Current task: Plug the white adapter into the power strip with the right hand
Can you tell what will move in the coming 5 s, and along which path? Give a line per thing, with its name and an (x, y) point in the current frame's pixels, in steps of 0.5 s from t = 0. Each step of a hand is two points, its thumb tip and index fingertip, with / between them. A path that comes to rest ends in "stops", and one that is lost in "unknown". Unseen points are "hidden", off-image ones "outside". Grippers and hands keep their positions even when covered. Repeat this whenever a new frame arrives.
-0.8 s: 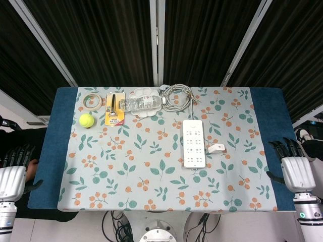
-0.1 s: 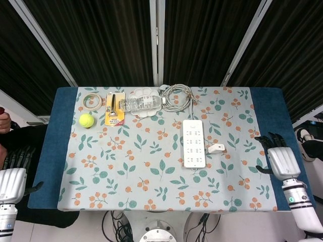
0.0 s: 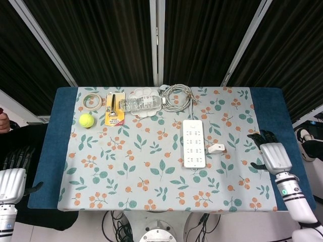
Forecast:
white adapter: (217, 149) (217, 149) (217, 149) (216, 148) (215, 143) (203, 138) (197, 138) (199, 139) stops
right robot hand: (251, 163)/(248, 136) (233, 158)/(230, 140) (219, 153)/(216, 143) (219, 151)/(217, 142) (217, 147)/(215, 138) (206, 142)/(203, 132) (200, 142)/(197, 133) (202, 142)/(199, 133) stops

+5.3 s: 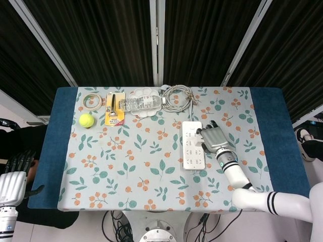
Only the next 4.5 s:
right robot hand: (203, 144)/(197, 133) (207, 144)/(200, 129) (197, 144)/(195, 139) (192, 137)/(191, 134) (188, 139)/(187, 136) (184, 140)/(183, 137) (180, 141)/(180, 138) (182, 140)/(182, 137) (186, 138)/(186, 135) (207, 141)/(206, 138)

